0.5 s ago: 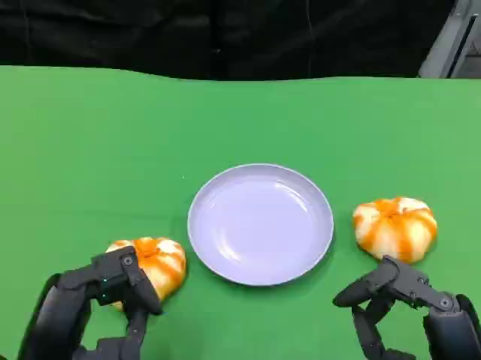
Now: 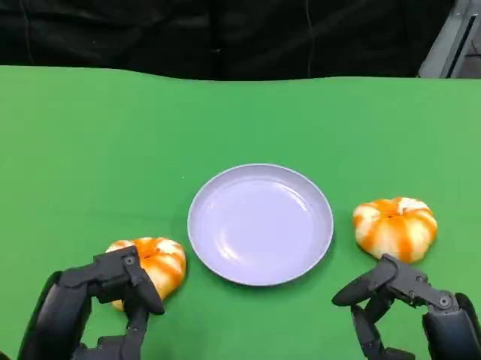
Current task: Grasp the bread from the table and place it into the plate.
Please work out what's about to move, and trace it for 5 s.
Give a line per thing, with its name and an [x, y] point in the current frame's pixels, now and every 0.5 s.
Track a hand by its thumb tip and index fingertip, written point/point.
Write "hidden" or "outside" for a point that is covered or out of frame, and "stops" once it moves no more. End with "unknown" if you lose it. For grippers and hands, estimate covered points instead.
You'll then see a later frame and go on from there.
orange-striped bread roll: [146, 273] [146, 273] [146, 273] [147, 272] [152, 268] [156, 264] [175, 244] [214, 202] [242, 221] [250, 235] [249, 236]
left robot hand: [141, 300]/[162, 313] [154, 302]/[174, 281] [167, 304]/[186, 248] [177, 304]/[196, 224] [178, 292]/[193, 231] [180, 280]/[190, 238] [193, 259]/[204, 227] [225, 225]/[242, 190] [240, 224]/[271, 189] [237, 234]/[272, 193] [213, 253]/[233, 193]
right robot hand: [355, 306]/[333, 301] [354, 306]/[332, 301] [354, 305]/[332, 300] [353, 306]/[331, 300] [350, 307]/[329, 302] [348, 309]/[326, 304] [345, 311]/[324, 305] [342, 311]/[322, 306] [340, 315]/[319, 310] [337, 321]/[315, 316] [340, 325]/[318, 320]

